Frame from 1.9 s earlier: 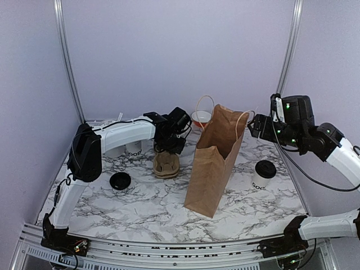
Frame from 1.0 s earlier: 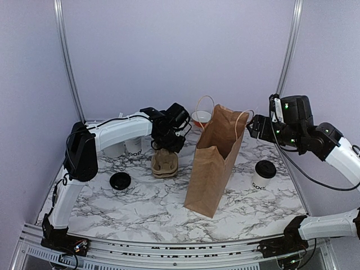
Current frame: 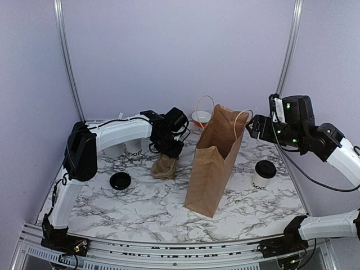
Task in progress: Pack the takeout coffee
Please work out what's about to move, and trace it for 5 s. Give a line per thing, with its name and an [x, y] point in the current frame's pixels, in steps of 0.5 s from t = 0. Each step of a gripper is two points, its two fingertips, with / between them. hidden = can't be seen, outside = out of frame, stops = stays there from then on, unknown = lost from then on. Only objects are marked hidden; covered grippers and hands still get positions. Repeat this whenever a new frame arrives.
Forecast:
brown paper bag: [215, 159] [215, 159] [215, 159] [215, 159] [215, 150] [227, 136] stops
robot's left gripper: [172, 154]/[174, 155] [170, 153]/[174, 155] [168, 150]/[175, 152] [159, 140]/[168, 141] [156, 145]/[165, 146] [150, 161]/[158, 162] [141, 169]/[149, 168] [128, 171]/[136, 168] [121, 174]/[128, 169] stops
robot's right gripper: [247, 125]/[265, 130] [244, 122]/[261, 122] [199, 171]/[214, 150] [194, 226]/[206, 208] [198, 213]/[214, 201] [213, 184]/[231, 181] [202, 193]/[219, 186] [159, 175]/[170, 169] [157, 181]/[166, 176] [155, 175]/[162, 171] [158, 173]/[163, 170]

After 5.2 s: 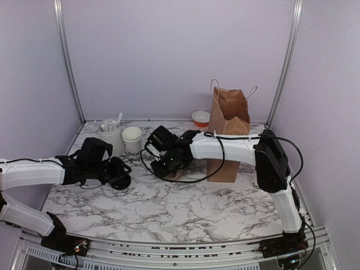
cardboard cup carrier: [174, 162] [175, 161] [175, 161] [172, 163] [170, 165] [170, 165] [171, 159] [172, 151] [175, 141] [180, 137] [175, 158]
cardboard cup carrier: [174, 164] [175, 163] [175, 163] [172, 165] [170, 167] [170, 167] [170, 167] [169, 167] [171, 165] [175, 157] [173, 151]
robot's left gripper: [124, 174]/[130, 170] [125, 174]/[131, 169] [130, 175]/[136, 170] [138, 178]/[143, 173] [144, 177]/[149, 171] [148, 178]/[153, 172] [148, 182]/[154, 176] [149, 179]/[155, 174] [154, 179]/[157, 176] [162, 170]/[162, 170] [156, 156]/[159, 152]
robot's right gripper: [158, 172]/[162, 170] [158, 175]/[163, 172] [159, 173]/[160, 172] [155, 172]/[156, 171] [153, 173]/[153, 173] [154, 173]/[154, 173] [154, 169]/[154, 169] [155, 149]/[156, 149] [161, 135]/[161, 135] [172, 126]/[172, 126] [176, 157]/[176, 157]

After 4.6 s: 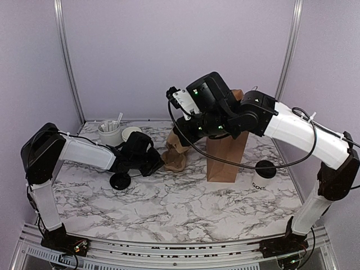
cardboard cup carrier: [182, 136] [172, 166] [163, 196] [163, 196] [163, 196] [163, 196] [163, 196] [162, 196] [161, 195] [161, 195] [165, 196]
cardboard cup carrier: [175, 155] [172, 150] [169, 145] stops
robot's left gripper: [162, 164]/[163, 163] [153, 159]/[159, 152] [147, 165]/[157, 158] [141, 176]/[153, 172] [145, 184]/[156, 183] [144, 187]/[156, 188] [131, 178]/[143, 176] [126, 175]/[138, 172] [126, 173]/[137, 170] [126, 172]/[138, 169] [130, 158]/[142, 155]
robot's right gripper: [175, 131]/[175, 131] [172, 169]/[172, 168] [153, 198]/[159, 191] [167, 176]/[177, 168] [177, 161]/[188, 154] [186, 158]/[197, 151] [165, 201]/[170, 190] [155, 202]/[159, 191] [158, 201]/[162, 188] [160, 202]/[163, 191] [163, 200]/[165, 193]

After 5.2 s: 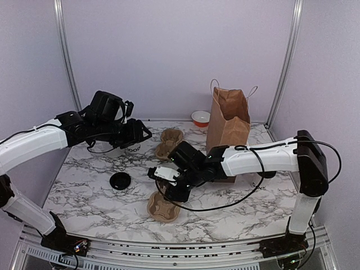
brown paper bag: [227, 135] [227, 135] [227, 135] [227, 135] [210, 133] [198, 137] [199, 153] [199, 167] [194, 171] [185, 174] [179, 167]
cardboard cup carrier: [167, 197] [183, 200] [187, 201] [188, 199] [187, 186] [191, 140] [215, 102] [229, 100] [226, 107] [222, 111] [213, 120]
robot's left gripper: [139, 140]/[151, 135] [186, 105]/[197, 100] [204, 100]/[214, 97] [215, 92]/[215, 92] [197, 84]/[197, 84] [202, 89]/[202, 89] [208, 88]/[208, 88] [206, 118]/[206, 118] [201, 125]/[201, 125] [189, 115]/[189, 115] [183, 126]/[183, 126]
robot's right gripper: [166, 199]/[168, 192] [180, 202]/[184, 195] [185, 202]/[188, 195] [186, 199]/[189, 193] [182, 187]/[185, 180] [189, 133]/[191, 126] [216, 94]/[221, 90] [234, 94]/[240, 91] [228, 105]/[233, 100] [227, 104]/[231, 100] [212, 122]/[215, 119]

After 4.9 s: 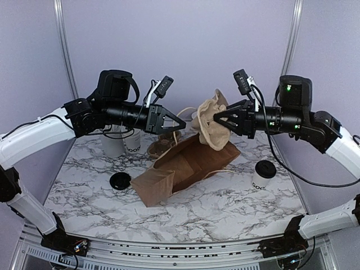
brown paper bag: [179, 168] [179, 165] [178, 165] [179, 161] [177, 162] [174, 165] [172, 167] [174, 167] stops
cardboard cup carrier: [212, 120] [217, 121] [206, 137] [191, 133] [182, 140] [173, 143] [167, 145] [171, 145] [173, 147] stops
robot's left gripper: [185, 125]/[185, 125] [181, 121]/[181, 121] [181, 119]/[181, 119] [173, 110]/[173, 110] [163, 116]/[163, 116] [152, 117]/[153, 117] stops
robot's right gripper: [215, 117]/[218, 113] [220, 117]/[222, 114] [207, 135]/[209, 133] [193, 126]/[196, 124] [187, 136]/[191, 134] [178, 131]/[182, 128] [173, 144]/[176, 141] [181, 136]/[185, 133] [180, 142]/[184, 139] [181, 146]/[185, 142] [180, 146]/[185, 142]

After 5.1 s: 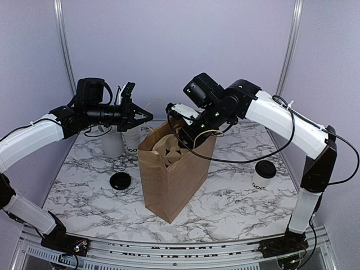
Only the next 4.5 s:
robot's left gripper: [152, 118]/[152, 118] [155, 119]/[155, 119] [154, 118]/[154, 118] [154, 118]/[154, 118] [154, 118]/[154, 118] [154, 118]/[154, 118] [153, 117]/[155, 115] [145, 111]/[153, 99] [119, 112]/[129, 102] [121, 177]/[140, 173]
robot's right gripper: [180, 146]/[185, 142] [179, 147]/[184, 142] [180, 148]/[185, 143] [180, 149]/[188, 143] [179, 148]/[188, 141] [177, 142]/[188, 134] [171, 133]/[188, 123] [183, 101]/[206, 94] [228, 92]/[251, 97] [237, 112]/[258, 117]

